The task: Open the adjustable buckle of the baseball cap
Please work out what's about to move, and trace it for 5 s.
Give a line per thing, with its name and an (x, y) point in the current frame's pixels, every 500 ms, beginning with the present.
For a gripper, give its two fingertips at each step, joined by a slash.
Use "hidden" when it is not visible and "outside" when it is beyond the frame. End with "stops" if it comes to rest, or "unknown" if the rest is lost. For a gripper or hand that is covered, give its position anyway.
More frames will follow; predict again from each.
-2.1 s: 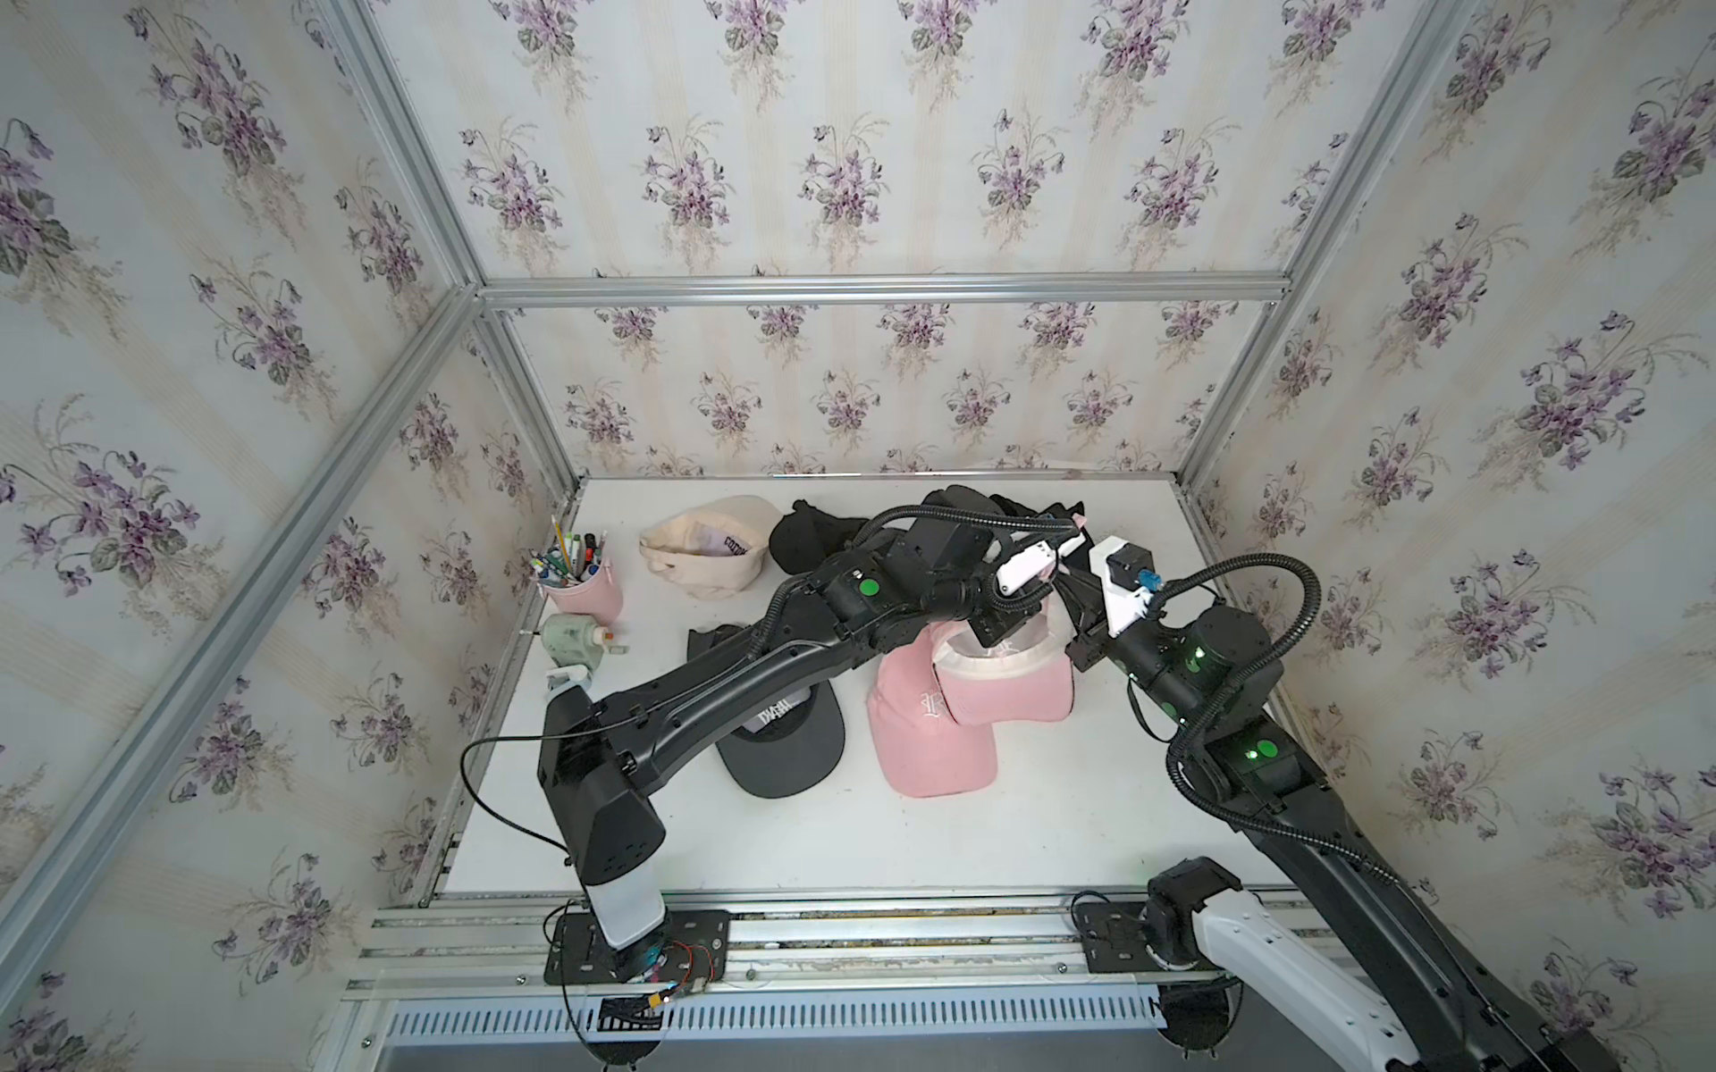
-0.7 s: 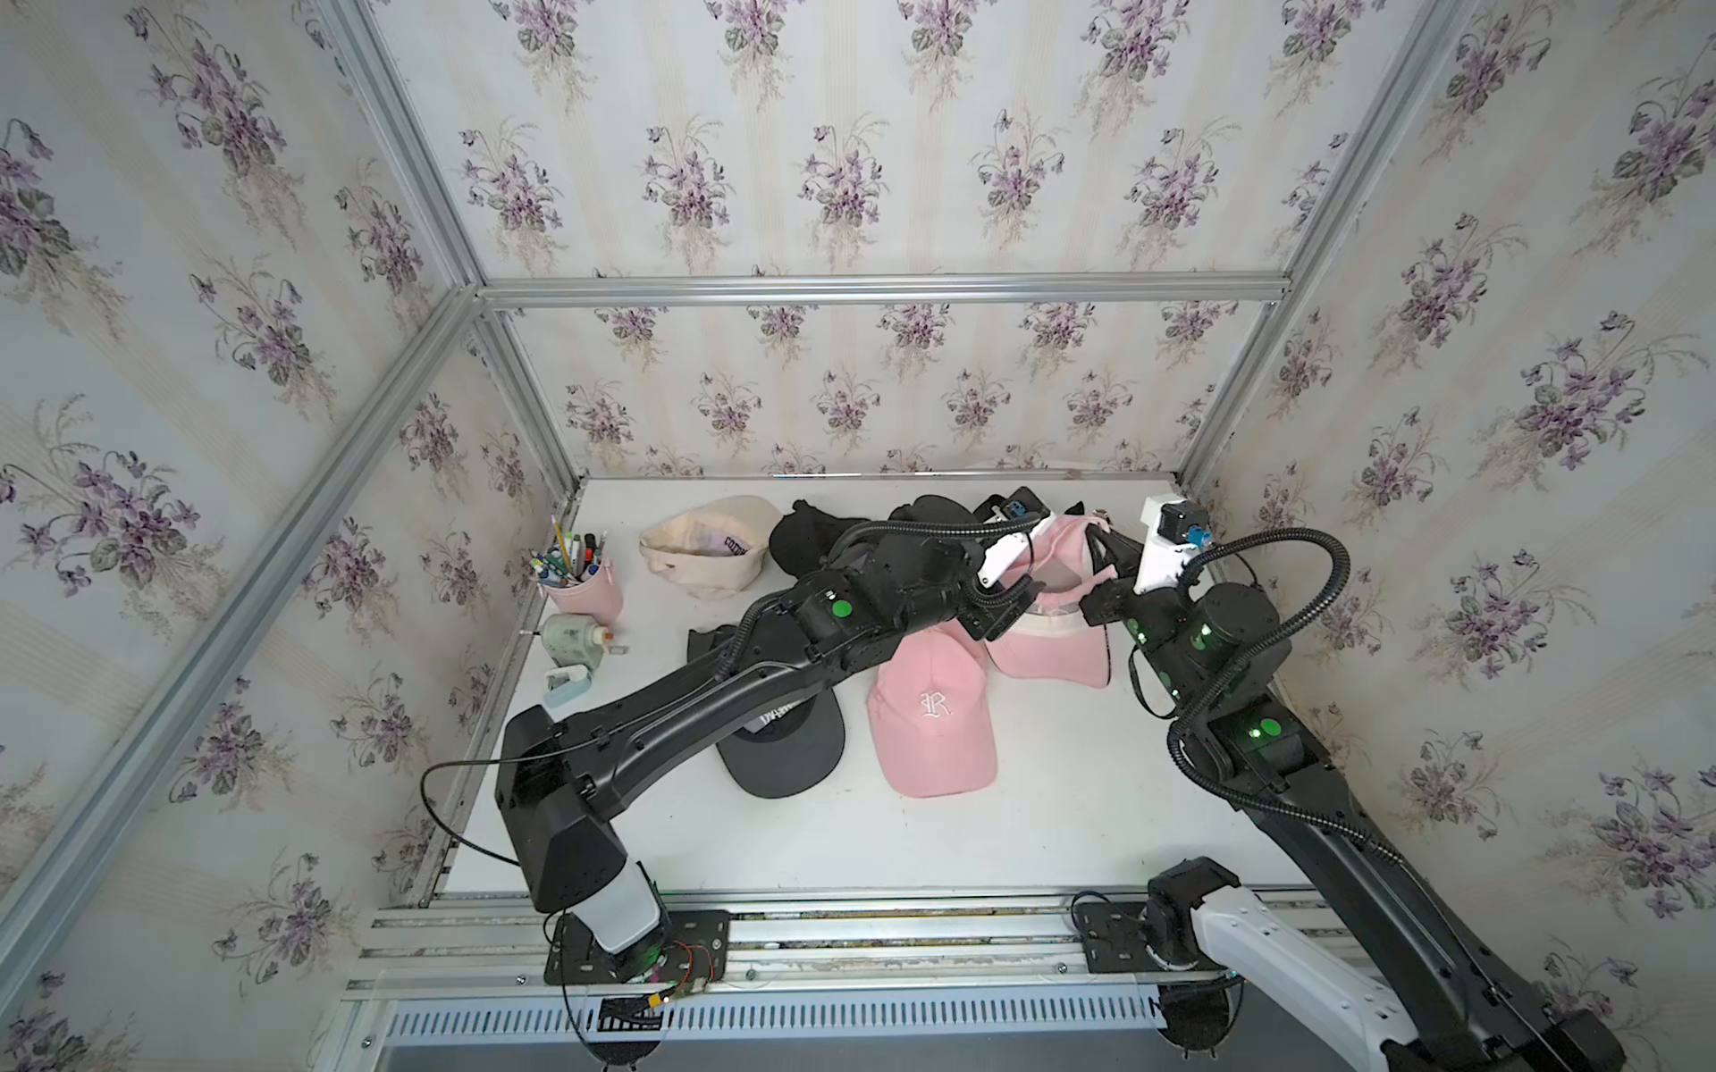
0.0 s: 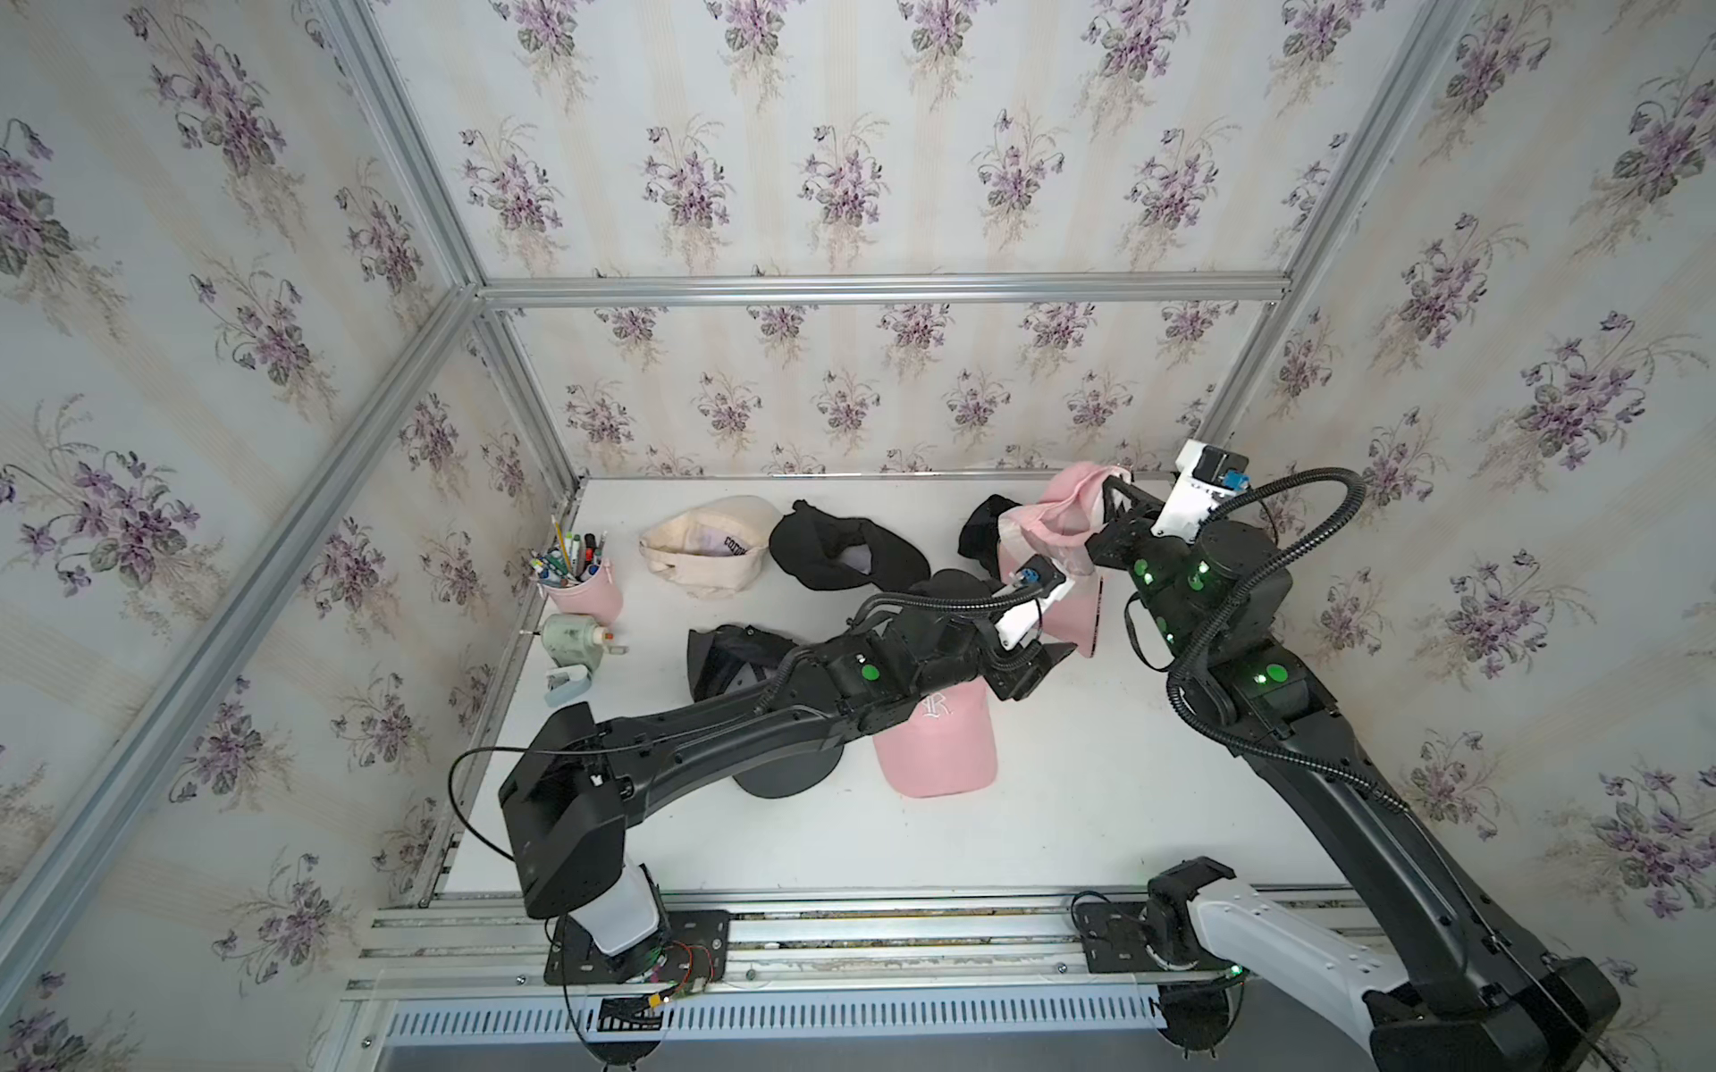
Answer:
pink baseball cap: (1056, 552) (1070, 544) (1081, 555) (1077, 574) (1067, 612) (1076, 651) (1079, 666) (1074, 676) (1066, 685) stops
robot's left gripper: (1036, 602)/(1072, 646) (1082, 589)/(1121, 629) (1094, 591)/(1111, 606) (1093, 606)/(1096, 610) (1069, 624)/(1073, 626) (1082, 647)/(1085, 648) (1073, 654)/(1075, 654) (1027, 685)/(1042, 685) (1000, 684)/(1037, 693) (992, 646)/(1034, 664) (809, 586)/(856, 593)
robot's right gripper: (1110, 481)/(1112, 481) (1124, 485)/(1125, 486) (1127, 492)/(1128, 493) (1116, 496)/(1125, 501) (1112, 492)/(1162, 502) (1106, 517)/(1166, 523) (1098, 533)/(1157, 539) (1084, 546)/(1142, 553) (1077, 554)/(1134, 562) (1082, 550)/(1139, 555) (1000, 558)/(1044, 546)

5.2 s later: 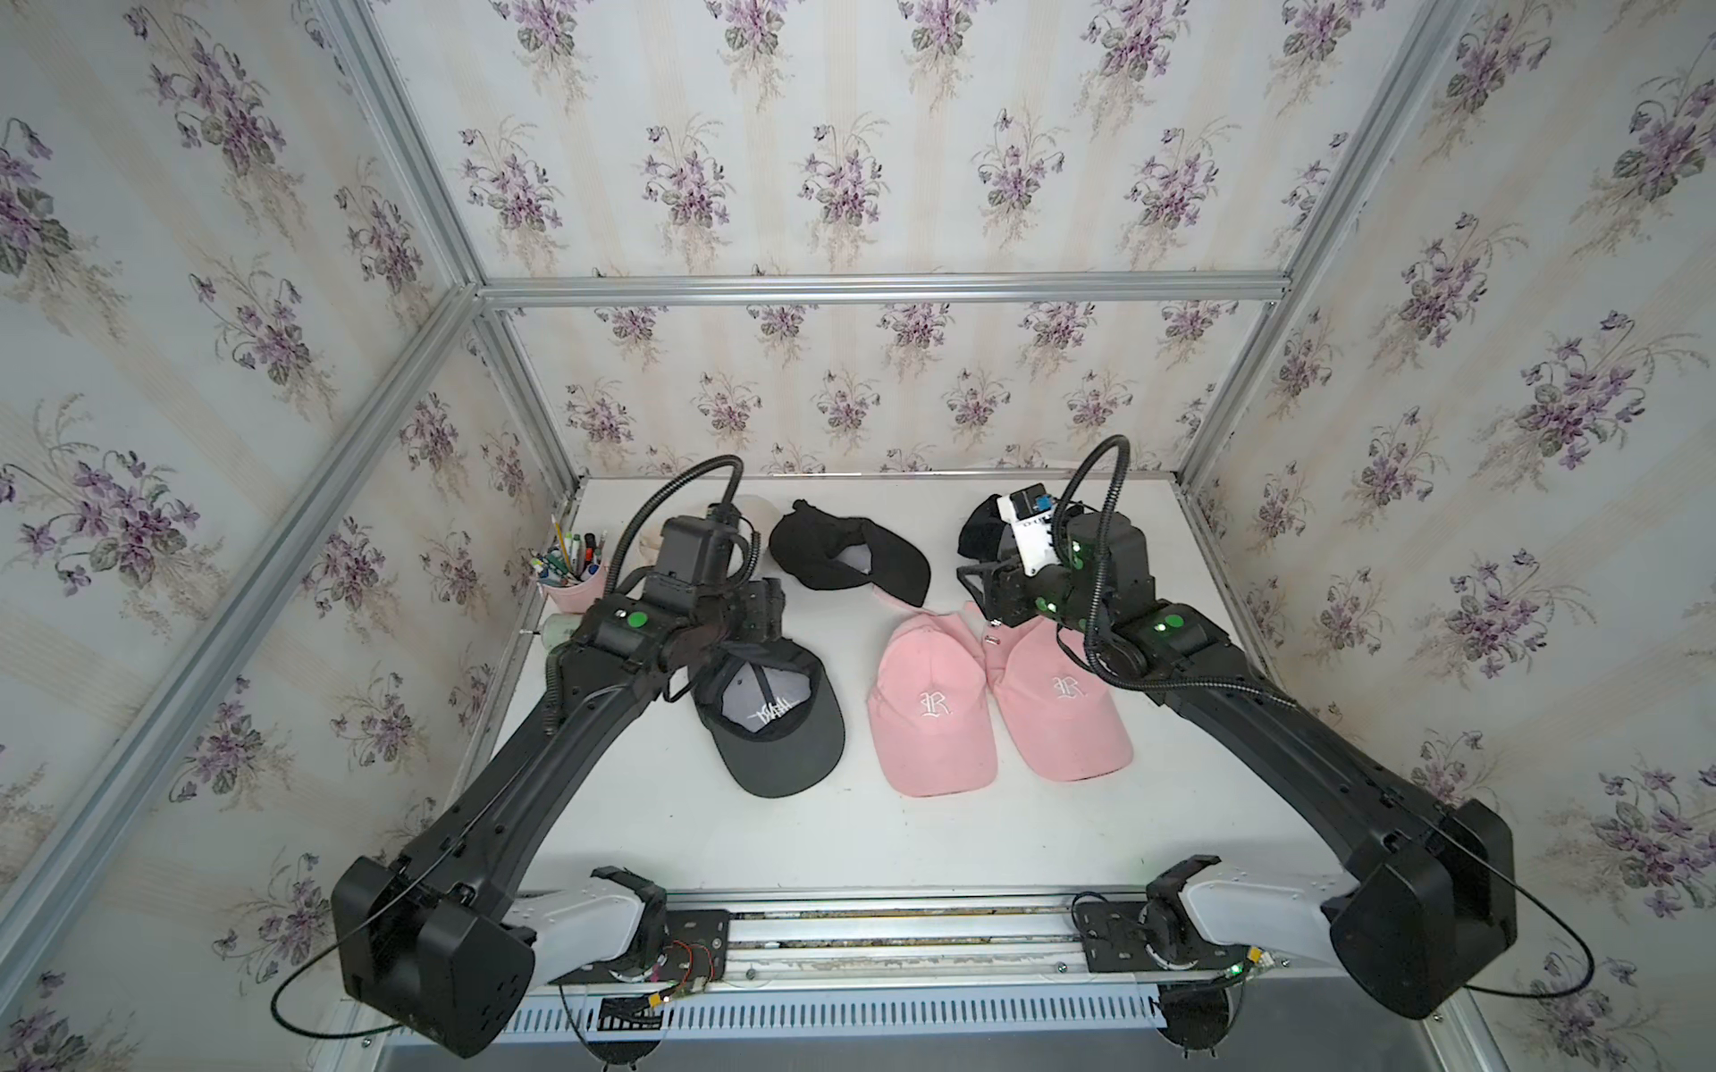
dark gray baseball cap: (769, 708) (769, 708) (769, 708) (769, 708) (776, 693) (782, 679) (788, 665) (832, 651) (864, 643) (873, 639) (874, 628)
robot's left gripper: (734, 600)/(786, 601) (661, 657)/(712, 644) (657, 665)/(709, 652) (660, 662)/(712, 650) (664, 654)/(716, 641) (675, 616)/(727, 616) (690, 574)/(743, 590) (747, 551)/(792, 581) (774, 558)/(807, 587) (805, 573)/(823, 593) (822, 573)/(824, 575)
robot's right gripper: (960, 573)/(999, 556) (821, 648)/(851, 615) (777, 684)/(804, 648) (784, 683)/(803, 659) (783, 665)/(784, 663) (783, 654)/(784, 652) (805, 617)/(806, 615) (858, 602)/(859, 600) (893, 616)/(894, 613) stops

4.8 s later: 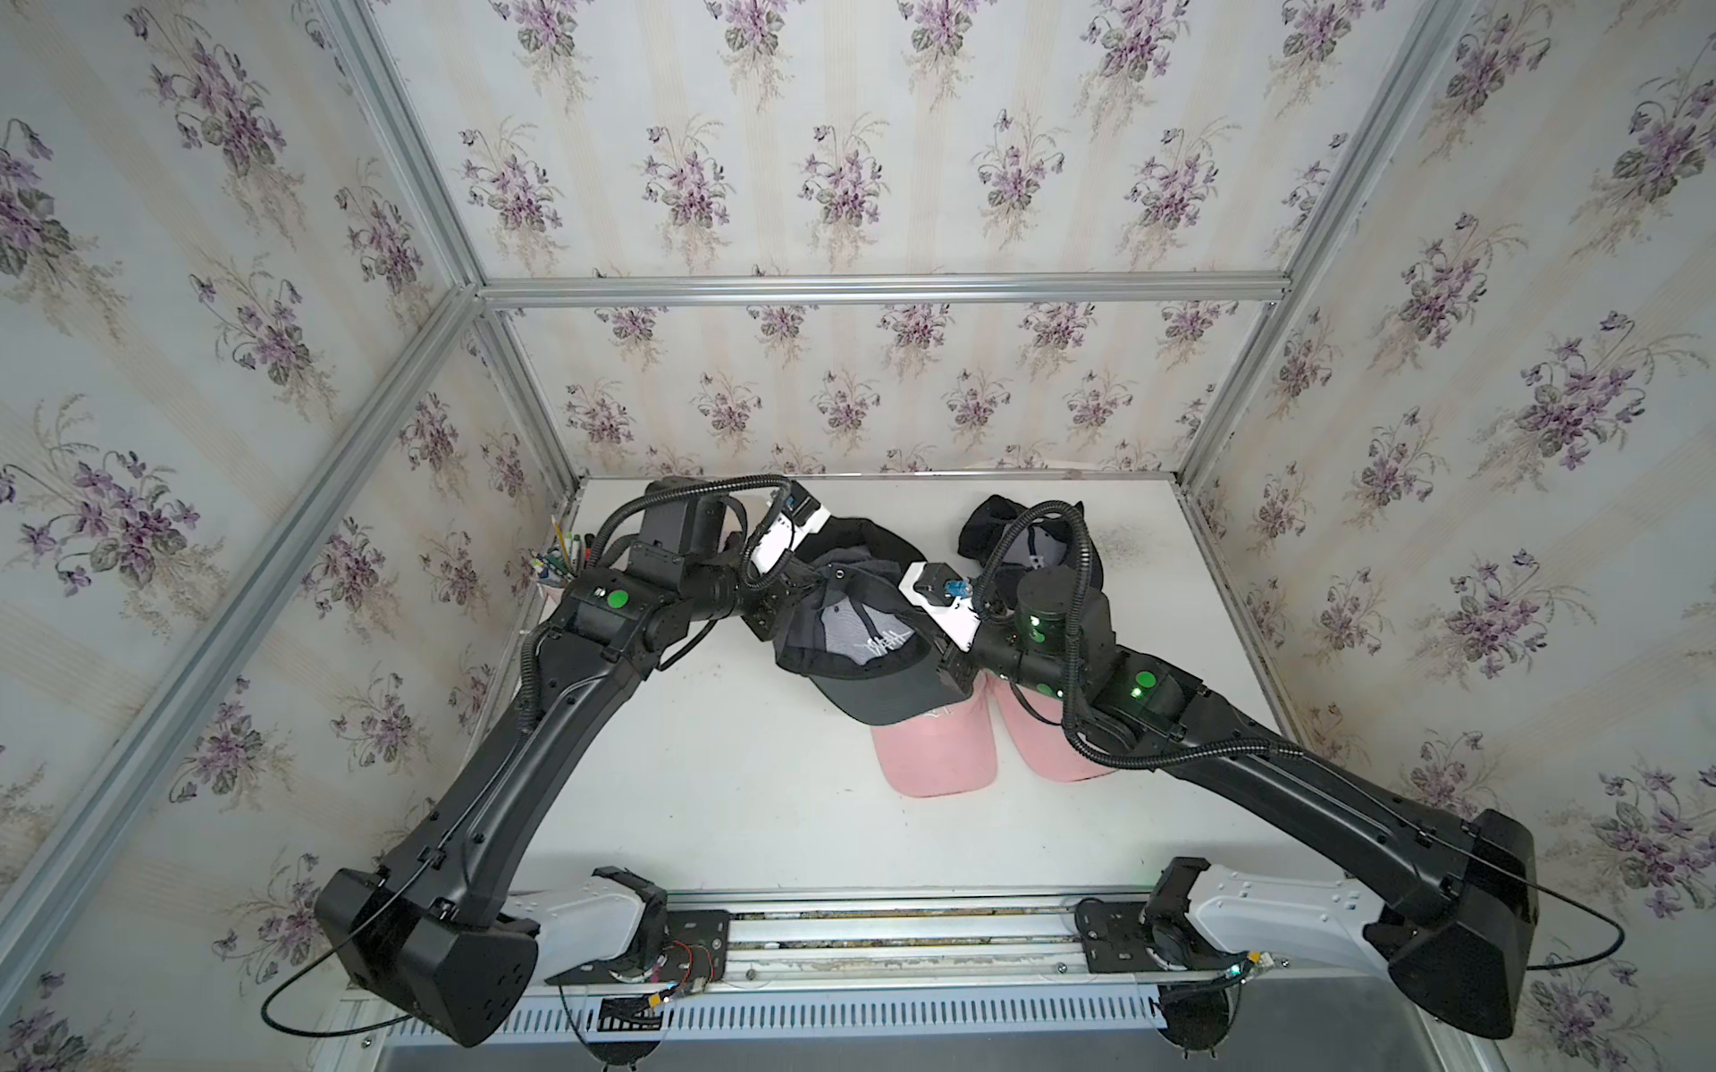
dark gray baseball cap: (871, 632) (877, 622) (868, 608) (867, 622) (873, 626) (894, 616) (917, 614) stops
robot's left gripper: (816, 576)/(822, 582) (824, 565)/(826, 567) (841, 561)/(843, 563) (856, 563)/(858, 565) (863, 560)/(864, 563) (872, 565)/(875, 569) (873, 564)/(893, 590) (867, 563)/(902, 603) (880, 536)/(921, 580) (924, 502)/(965, 540) (945, 510)/(963, 525)
robot's right gripper: (896, 612)/(898, 610) (899, 602)/(900, 600) (883, 613)/(897, 589) (882, 613)/(894, 588) (883, 603)/(890, 590) (914, 583)/(915, 581) (923, 561)/(924, 559) (922, 551)/(923, 549) stops

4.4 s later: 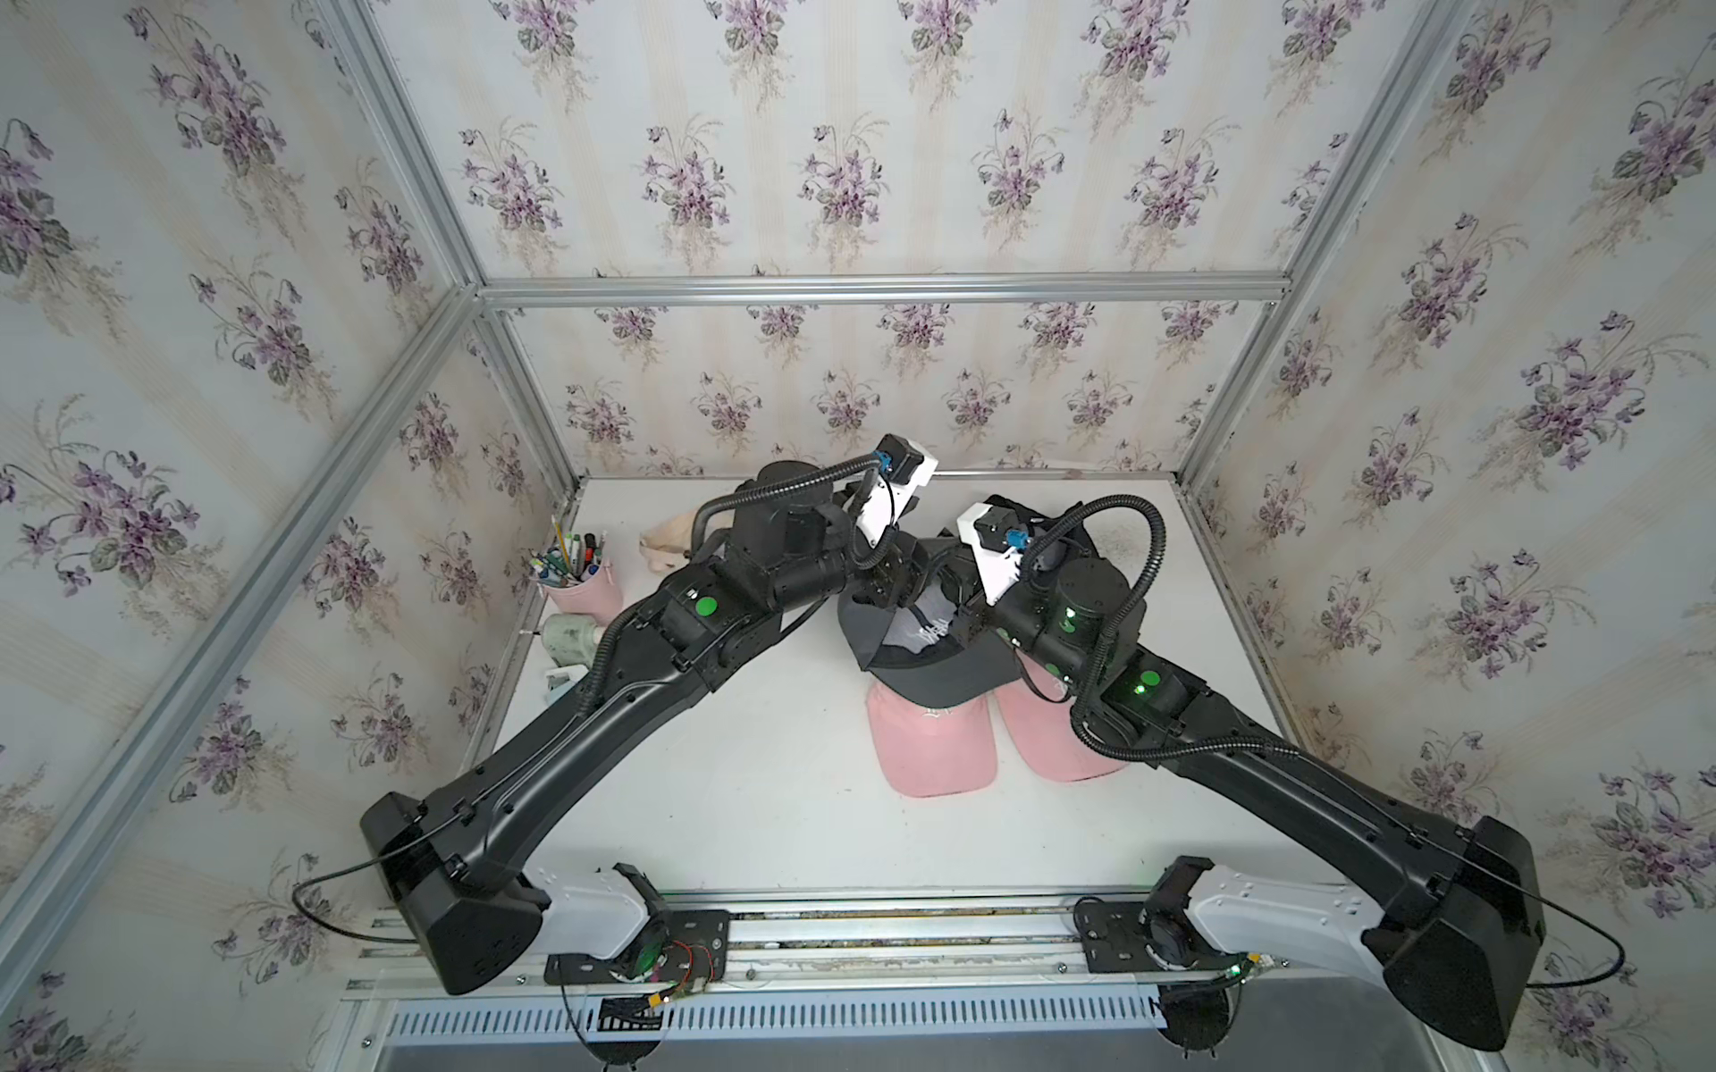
robot's left gripper: (919, 504)/(960, 544) (942, 506)/(966, 527) (953, 517)/(955, 518) (937, 529)/(938, 530) (930, 530)/(945, 544) (942, 538)/(943, 540) (926, 550)/(927, 551) (918, 530)/(950, 559) (865, 509)/(910, 547) (867, 560)/(904, 593) (909, 554)/(945, 590)

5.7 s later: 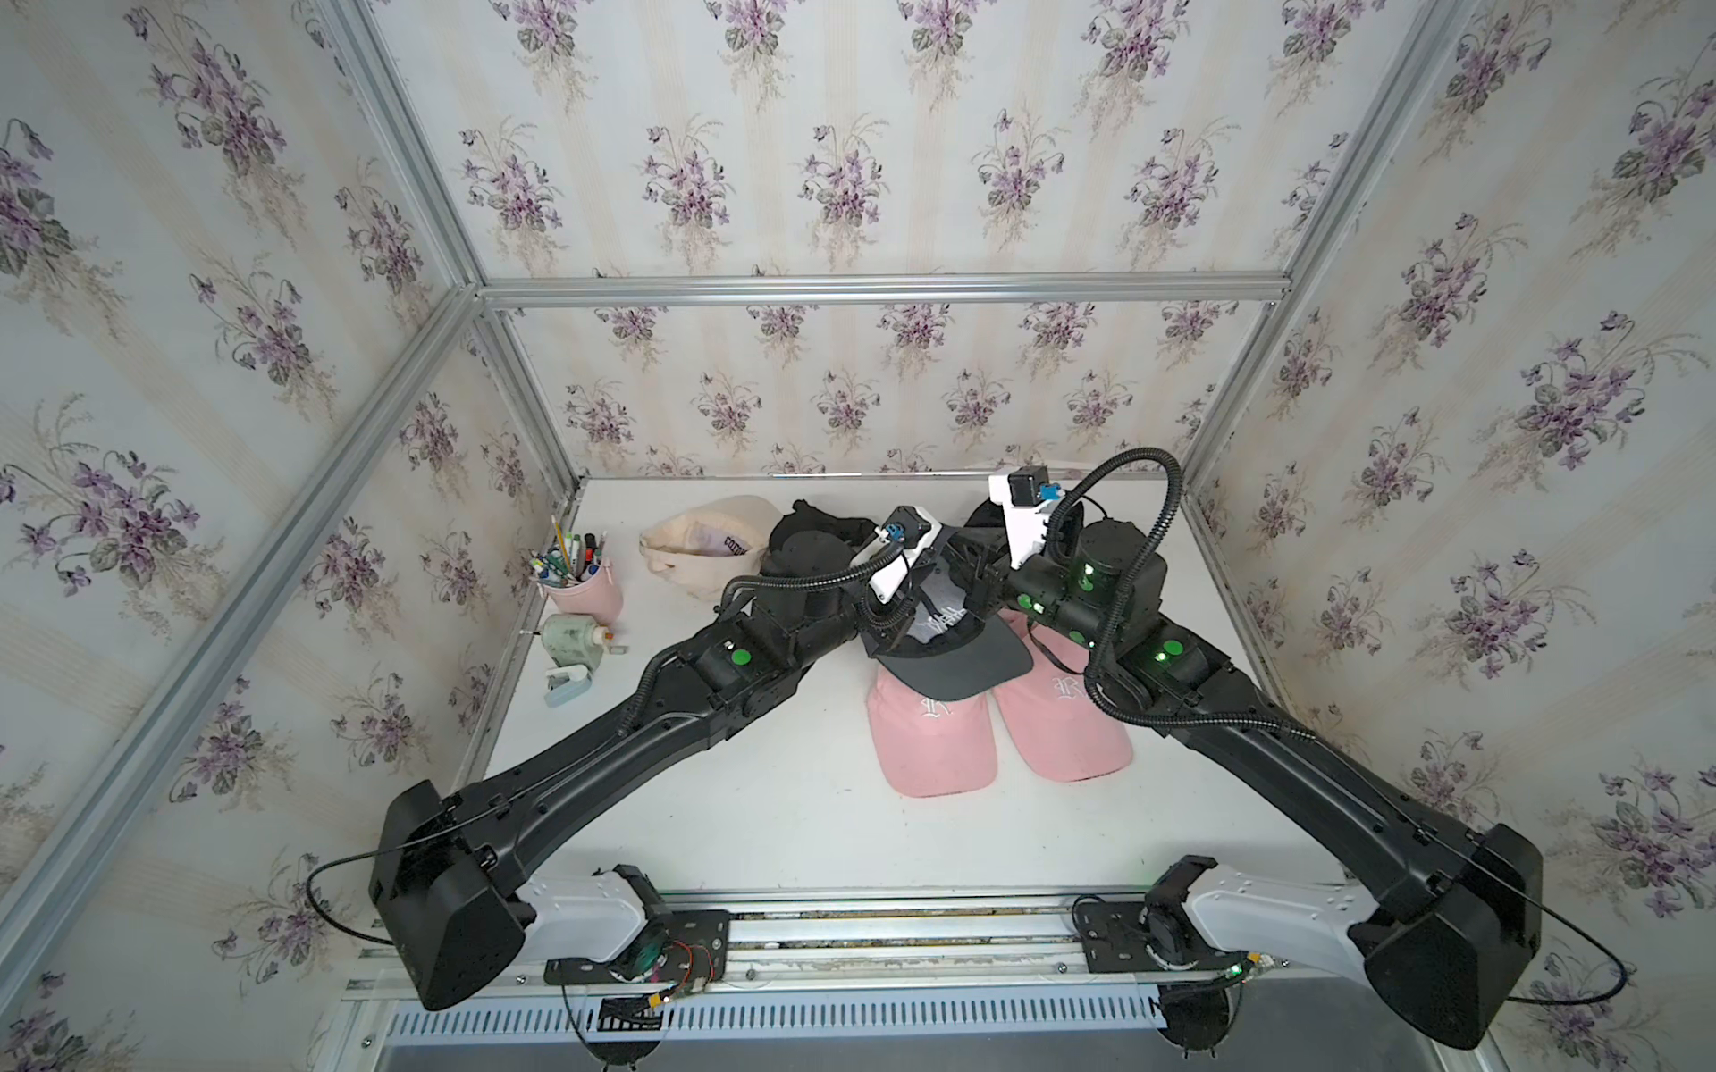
dark gray baseball cap: (944, 611) (930, 627) (914, 646) (920, 656) (928, 651) (939, 647) (949, 621) (961, 599) (971, 575) (974, 559) (977, 544)
robot's left gripper: (926, 560)/(933, 568) (927, 568)/(928, 570) (938, 578)/(939, 580) (944, 588)/(946, 590) (950, 599)/(951, 601) (961, 604)/(962, 606) (967, 608)/(969, 609) (957, 620)/(958, 621) (940, 551)/(976, 588) (954, 598)/(994, 638) (988, 591)/(1031, 623)
robot's right gripper: (937, 533)/(938, 532) (932, 543)/(934, 542) (922, 583)/(929, 574) (921, 598)/(936, 574) (950, 576)/(961, 561) (960, 581)/(962, 579) (980, 558)/(981, 557) (998, 538)/(999, 537) (1003, 505)/(1005, 505) (1006, 477)/(1008, 477) (1012, 462)/(1014, 463)

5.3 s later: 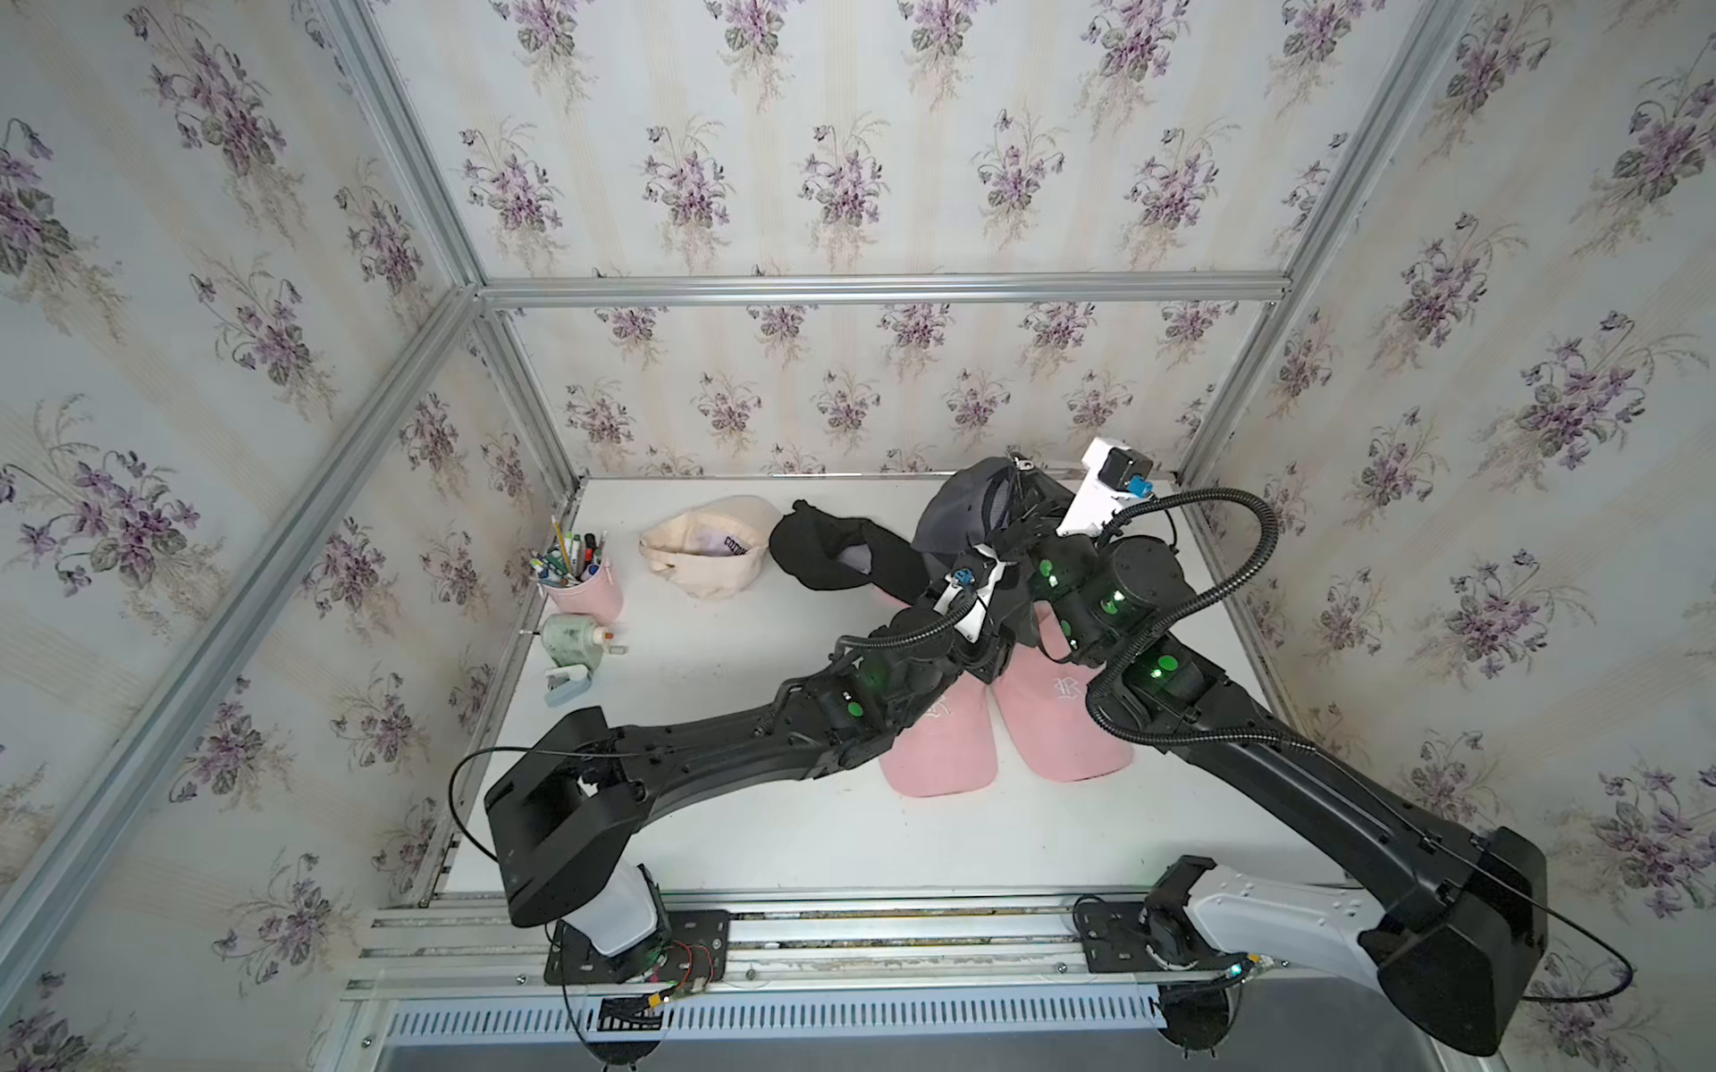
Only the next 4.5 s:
dark gray baseball cap: (979, 536) (971, 539) (973, 536) (997, 528) (989, 547) (961, 568) (900, 597) (857, 632) (845, 665) (839, 678)
robot's left gripper: (984, 577)/(1028, 603) (995, 585)/(1035, 610) (994, 584)/(1030, 604) (998, 587)/(1002, 589) (977, 605)/(980, 606) (939, 623)/(941, 625) (860, 646)/(862, 647) (813, 644)/(814, 644) (803, 684)/(804, 684) (795, 691)/(796, 691)
robot's right gripper: (1014, 462)/(1016, 463) (1008, 469)/(1009, 469) (1000, 467)/(1002, 467) (998, 474)/(1000, 474) (987, 485)/(993, 485) (936, 511)/(983, 499) (918, 522)/(970, 498) (917, 536)/(969, 512) (917, 542)/(969, 519) (921, 551)/(974, 529)

